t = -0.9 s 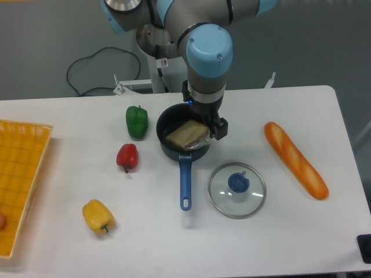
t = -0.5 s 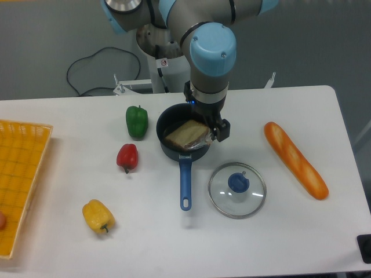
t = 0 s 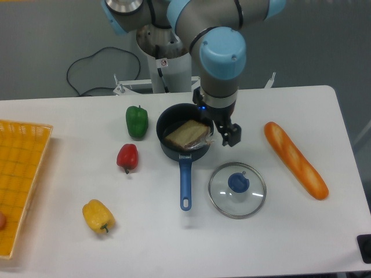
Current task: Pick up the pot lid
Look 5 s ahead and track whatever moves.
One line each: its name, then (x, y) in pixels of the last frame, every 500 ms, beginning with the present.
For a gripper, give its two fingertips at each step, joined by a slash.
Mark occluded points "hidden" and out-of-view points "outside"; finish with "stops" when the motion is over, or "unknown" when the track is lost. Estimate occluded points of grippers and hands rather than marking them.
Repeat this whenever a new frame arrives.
gripper: (225, 142)/(204, 117) (246, 154)/(223, 131) (260, 165)/(234, 144) (255, 183)/(229, 162) (252, 196)/(228, 174) (248, 205)/(226, 183) (250, 209)/(229, 185) (250, 201)/(229, 178) (250, 195)/(228, 174) (246, 193)/(231, 178) (244, 192)/(234, 183)

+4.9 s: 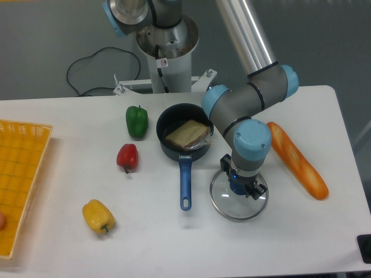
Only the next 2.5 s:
glass pot lid with blue knob: (239, 193) (238, 189) (238, 185) (218, 175) (190, 167) (178, 160)
gripper: (244, 192)/(234, 183) (249, 194)/(239, 184) (244, 184)/(234, 174) (226, 172)/(217, 161) (192, 165)/(184, 154) (180, 156)/(173, 144)

